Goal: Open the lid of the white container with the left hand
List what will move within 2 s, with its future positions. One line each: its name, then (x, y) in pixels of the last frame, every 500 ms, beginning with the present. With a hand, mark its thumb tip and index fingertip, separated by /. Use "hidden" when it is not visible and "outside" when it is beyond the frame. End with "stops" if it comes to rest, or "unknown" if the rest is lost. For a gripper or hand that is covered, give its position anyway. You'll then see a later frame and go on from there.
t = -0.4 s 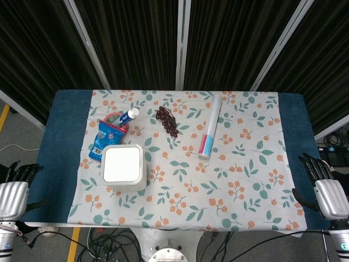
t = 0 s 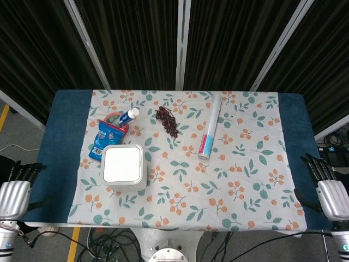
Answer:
left hand: (50, 200)/(47, 166) (86, 192)/(93, 163) (104, 199)/(119, 172) (93, 194)/(104, 166) (56, 182)/(51, 147)
right hand: (295, 189)/(300, 157) (287, 193)/(290, 160) (288, 193)/(291, 161) (290, 192)/(293, 160) (293, 191)/(297, 159)

